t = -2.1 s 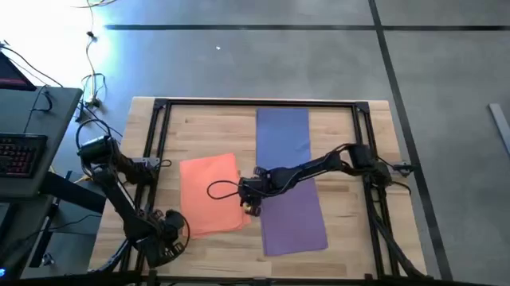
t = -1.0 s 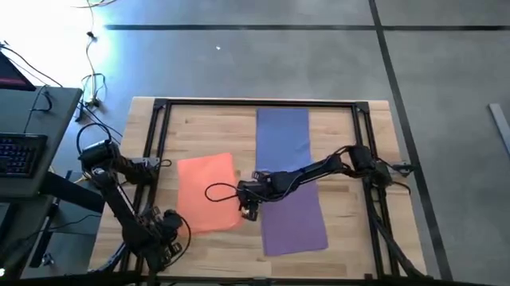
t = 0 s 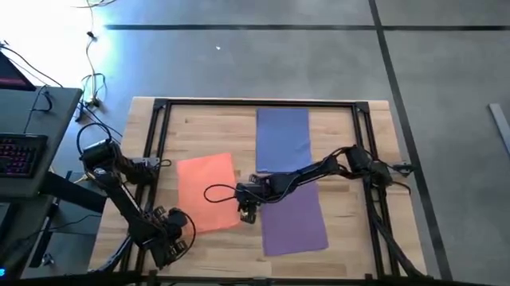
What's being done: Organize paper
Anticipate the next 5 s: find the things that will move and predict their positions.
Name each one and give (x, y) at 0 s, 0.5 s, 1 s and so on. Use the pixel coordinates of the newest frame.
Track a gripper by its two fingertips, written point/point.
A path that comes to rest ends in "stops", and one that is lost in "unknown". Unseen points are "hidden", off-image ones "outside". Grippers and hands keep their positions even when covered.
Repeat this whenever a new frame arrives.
orange paper stack: (207, 193) (207, 193) (207, 193) (209, 187) (212, 173) (212, 161) (213, 150) (213, 144) stops
purple paper stack: (291, 214) (291, 214) (291, 214) (291, 214) (291, 214) (291, 214) (291, 214) (291, 214) (291, 214) (284, 219) (282, 220)
left gripper: (184, 245)/(181, 241) (187, 239)/(183, 236) (196, 231)/(193, 228) (212, 216)/(209, 213) (219, 198)/(217, 195) (219, 180)/(218, 177) (220, 163)/(219, 160) (219, 153)/(217, 150) (212, 171)/(212, 168) (211, 180)/(211, 177) (212, 182)/(212, 179)
right gripper: (241, 207)/(241, 211) (242, 207)/(242, 210) (247, 205)/(247, 208) (255, 204)/(255, 208) (256, 207)/(256, 211) (256, 207)/(256, 211) (256, 207)/(256, 211) (263, 214)/(263, 217) (287, 234)/(289, 237) (287, 241)/(289, 243) (291, 243)/(294, 246)

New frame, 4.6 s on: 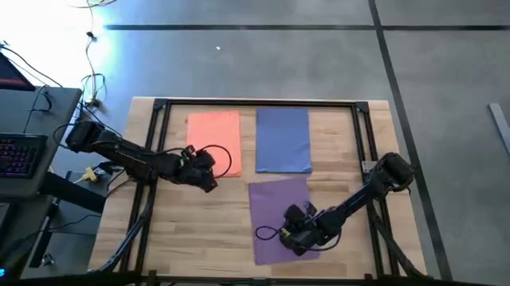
left gripper: (211, 181)/(211, 178) (212, 182)/(212, 179) (212, 184)/(212, 180) (220, 192)/(220, 189) (238, 212)/(238, 209) (248, 218)/(248, 215) (249, 218)/(249, 214) (235, 218)/(235, 214) (221, 217)/(221, 214) (220, 218)/(220, 214) (215, 218)/(215, 214)
right gripper: (285, 241)/(288, 244) (293, 244)/(295, 246) (301, 246)/(303, 248) (306, 247)/(308, 250) (308, 248)/(311, 251) (308, 249)/(310, 251) (301, 248)/(304, 250) (287, 237)/(289, 239) (289, 241)/(292, 243) (289, 245)/(292, 248) (289, 247)/(291, 249)

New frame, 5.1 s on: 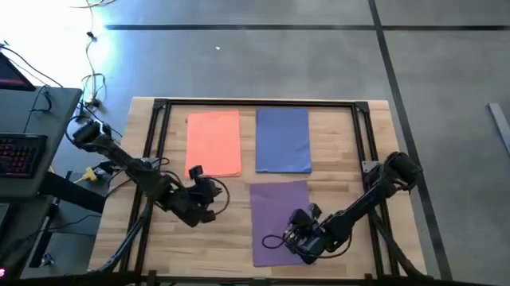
left gripper: (214, 218)/(214, 214) (195, 177)/(195, 175) (190, 162)/(190, 160) (199, 160)/(199, 158) (202, 157)/(202, 155) stops
right gripper: (288, 247)/(291, 249) (308, 195)/(309, 197) (313, 160)/(313, 162) (312, 157)/(312, 160) (312, 161)/(312, 164) (313, 167)/(313, 169) (320, 160)/(320, 162) stops

